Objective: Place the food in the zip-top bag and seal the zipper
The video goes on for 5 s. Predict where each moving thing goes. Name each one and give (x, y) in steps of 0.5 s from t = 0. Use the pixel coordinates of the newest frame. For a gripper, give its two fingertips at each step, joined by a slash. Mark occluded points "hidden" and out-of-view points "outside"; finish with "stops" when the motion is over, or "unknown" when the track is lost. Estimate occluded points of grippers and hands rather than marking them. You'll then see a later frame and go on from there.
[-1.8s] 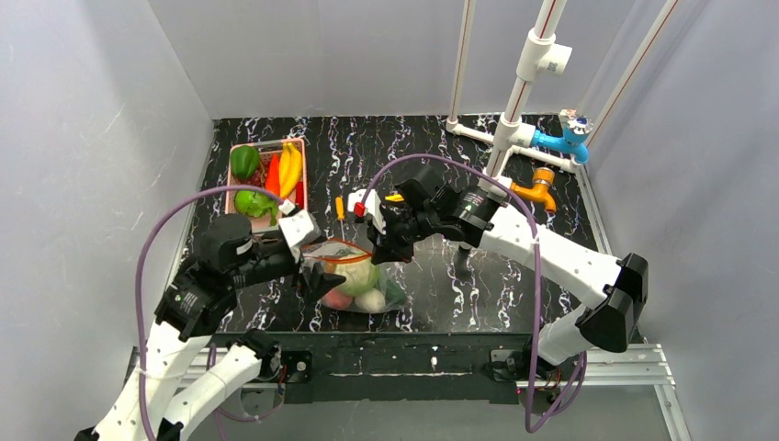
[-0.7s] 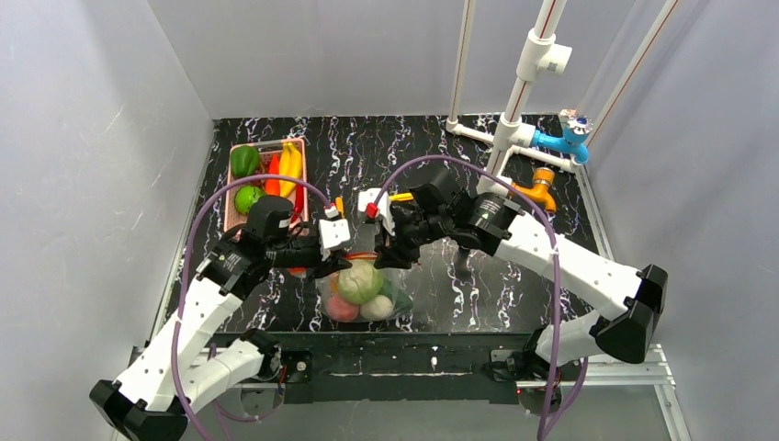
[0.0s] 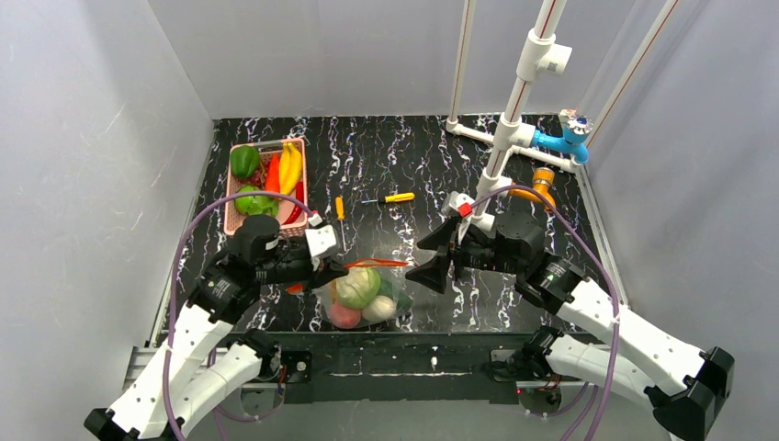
clear zip-top bag with red zipper: (358, 292) (358, 294) (359, 297) (370, 296) (381, 295) (388, 295) (387, 297) (376, 297) (378, 302) stops
pale green cabbage: (357, 286) (357, 289) (358, 290) (367, 288) (377, 287) (376, 286) (370, 287) (361, 292) (360, 299) stops
pink-red peach: (344, 313) (346, 315) (347, 318) (361, 317) (376, 317) (383, 317) (381, 317) (374, 318) (377, 327) stops
white oblong vegetable: (380, 308) (381, 309) (382, 311) (394, 309) (407, 308) (411, 310) (406, 312) (400, 310) (402, 316) stops
dark green cucumber: (394, 295) (394, 295) (393, 295) (408, 293) (423, 292) (428, 296) (426, 301) stops
robot's left gripper: (350, 270)/(350, 270) (351, 273)/(351, 273) (349, 279)/(349, 279) (349, 277)/(349, 277) (347, 277)/(348, 283) (360, 255)/(364, 284) (382, 252)/(385, 283) (378, 277)/(378, 277) (378, 282)/(378, 282) (378, 279)/(378, 288) (392, 255)/(394, 275)
robot's right gripper: (405, 273)/(416, 244) (401, 264)/(403, 255) (405, 266)/(407, 245) (400, 279)/(401, 267) (397, 268)/(397, 267) (389, 273)/(389, 271) (390, 275)/(390, 273) (395, 293)/(402, 251) (395, 284)/(398, 252) (388, 274)/(388, 274) (384, 271)/(384, 271)

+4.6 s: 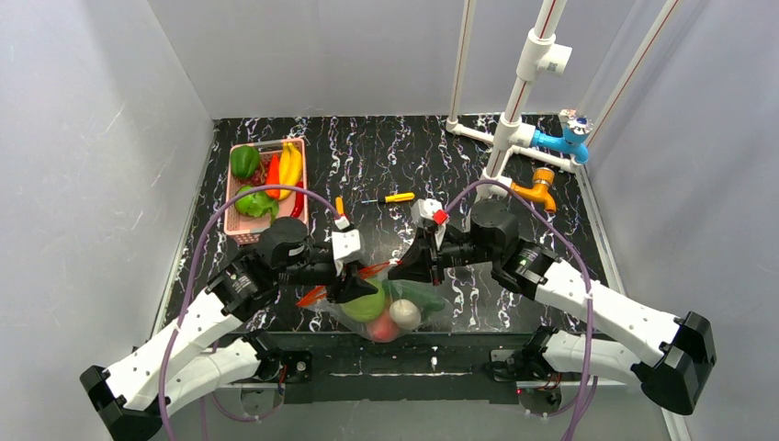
clear zip-top bag with red zipper: (382, 301) (381, 299) (381, 298) (381, 297) (382, 297) (375, 288) (386, 280) (389, 279) (396, 272) (400, 261) (401, 252)
pale green cabbage: (363, 300) (363, 297) (363, 296) (364, 294) (363, 294) (359, 294) (368, 287) (371, 286) (383, 275) (389, 262) (388, 254)
pink-red peach: (382, 326) (381, 326) (382, 326) (384, 324) (387, 321) (381, 316) (388, 312) (390, 312) (395, 307) (397, 297) (396, 287)
white oblong vegetable: (405, 314) (404, 315) (403, 316) (405, 313) (408, 306) (405, 290) (413, 287) (416, 287) (422, 288) (422, 277) (419, 263)
dark green cucumber: (422, 300) (422, 301) (422, 302) (423, 299) (423, 292) (409, 272) (409, 269) (411, 270) (430, 285) (439, 281) (439, 267)
robot's left gripper: (377, 277)/(379, 289) (392, 256)/(395, 275) (396, 262)/(396, 266) (394, 265)/(394, 267) (376, 265)/(376, 267) (341, 283)/(341, 285) (328, 292)/(328, 294) (330, 289)/(330, 291) (323, 264)/(339, 294) (301, 241)/(330, 271) (292, 234)/(325, 260)
robot's right gripper: (388, 274)/(388, 274) (384, 271)/(384, 271) (386, 273)/(386, 273) (386, 271)/(386, 271) (389, 263)/(389, 263) (403, 237)/(403, 237) (420, 230)/(420, 230) (424, 231)/(424, 231) (427, 231)/(427, 231) (414, 212)/(414, 212) (405, 213)/(417, 206)

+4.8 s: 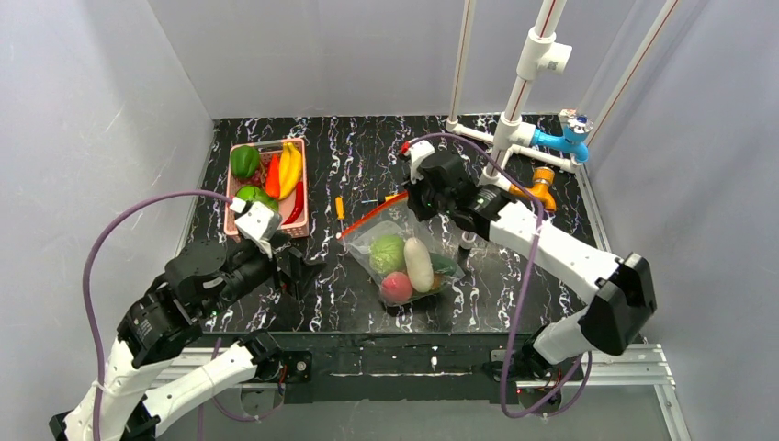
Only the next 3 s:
robot's left gripper: (294, 235)/(326, 262) (292, 234)/(324, 260) (279, 233)/(314, 254) (267, 225)/(302, 243) (246, 212)/(284, 229) (241, 211)/(280, 227) (235, 210)/(274, 227)
robot's right gripper: (409, 203)/(410, 202) (402, 216)/(416, 206) (399, 203)/(431, 178) (451, 211)/(485, 179) (513, 187)/(556, 173) (526, 186)/(568, 174) (534, 183)/(576, 173)

